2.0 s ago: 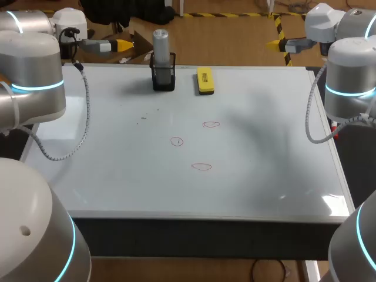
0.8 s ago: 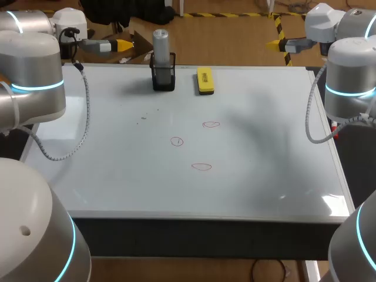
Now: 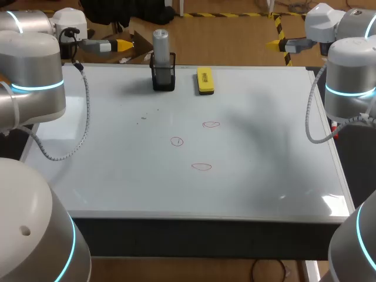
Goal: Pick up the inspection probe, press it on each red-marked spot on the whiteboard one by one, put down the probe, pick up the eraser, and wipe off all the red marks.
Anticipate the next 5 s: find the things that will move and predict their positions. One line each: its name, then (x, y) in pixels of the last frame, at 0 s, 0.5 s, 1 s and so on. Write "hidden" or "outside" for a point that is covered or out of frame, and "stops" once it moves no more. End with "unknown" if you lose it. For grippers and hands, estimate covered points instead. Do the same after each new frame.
silver cylindrical probe: (162, 59) (162, 59) (162, 59) (162, 59) (162, 59) (162, 59) (162, 58) (163, 54) (164, 45) (164, 41) (164, 37)
robot's left gripper: (111, 37) (111, 37) (122, 42) (135, 45) (154, 49) (166, 50) (167, 50) (168, 46) (170, 36) (168, 25) (171, 27)

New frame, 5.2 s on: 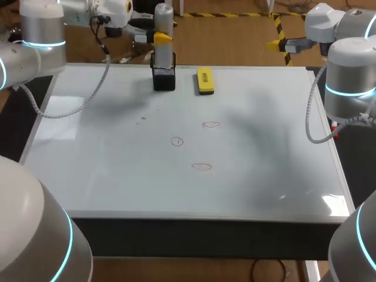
silver cylindrical probe: (164, 36) (156, 51) (137, 62) (126, 67) (121, 69) (117, 70) stops
robot's left gripper: (170, 31) (163, 47) (142, 57) (125, 63) stops
robot's right gripper: (285, 32) (285, 32) (285, 32) (285, 32) (285, 32) (284, 32) (255, 30) (235, 34) (227, 40) (225, 48) (224, 53)

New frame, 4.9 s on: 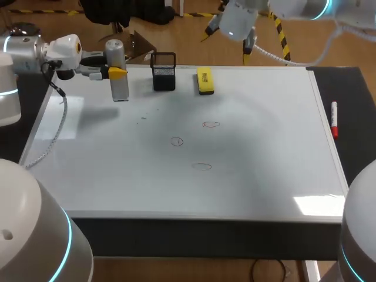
yellow whiteboard eraser: (205, 81) (205, 81) (205, 81) (205, 81) (205, 81) (205, 81) (205, 81) (212, 79) (220, 76) (229, 73) (255, 76)
robot's right gripper: (224, 53) (223, 53) (219, 61) (213, 69) (208, 75) (205, 76) (205, 79) (205, 79) (210, 75) (232, 71) (259, 74)

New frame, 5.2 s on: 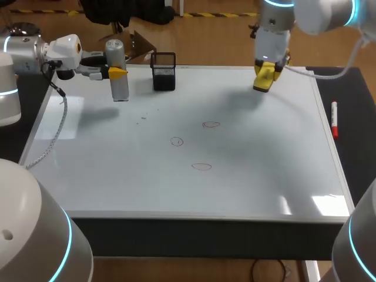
silver cylindrical probe: (117, 70) (117, 70) (117, 70) (117, 70) (134, 83) (153, 97) (165, 107) (176, 116) (176, 112) (171, 105) (150, 86)
yellow whiteboard eraser: (266, 77) (284, 83) (289, 86) stops
robot's left gripper: (123, 63) (123, 63) (123, 63) (123, 63) (136, 73) (164, 94) (181, 107) (182, 111) (182, 110) (179, 99) (152, 76)
robot's right gripper: (270, 76) (289, 84) (292, 85) stops

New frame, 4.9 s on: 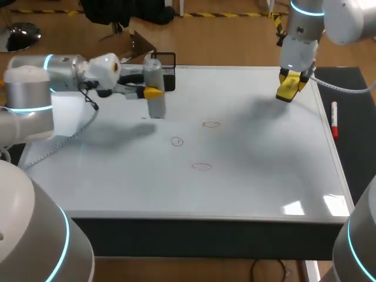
silver cylindrical probe: (154, 89) (132, 77) (109, 65) stops
yellow whiteboard eraser: (289, 86) (289, 86) (289, 86) (289, 86) (286, 87) (255, 96) (219, 106) (187, 120) (175, 131) (167, 139) (171, 139)
robot's left gripper: (159, 81) (131, 63) (113, 58) stops
robot's right gripper: (292, 85) (292, 85) (292, 85) (292, 85) (290, 86) (258, 91) (218, 103) (187, 117) (168, 129) (166, 135) (169, 136)

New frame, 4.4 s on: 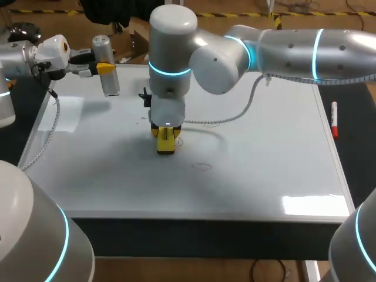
yellow whiteboard eraser: (166, 139) (170, 139) (174, 139) (181, 139) (185, 138) (195, 122) (222, 102) (247, 94) (266, 92) (281, 90) (281, 90)
robot's right gripper: (166, 135) (168, 136) (175, 136) (184, 136) (190, 136) (192, 118) (221, 97) (254, 90) (279, 89) (284, 89) (284, 89)

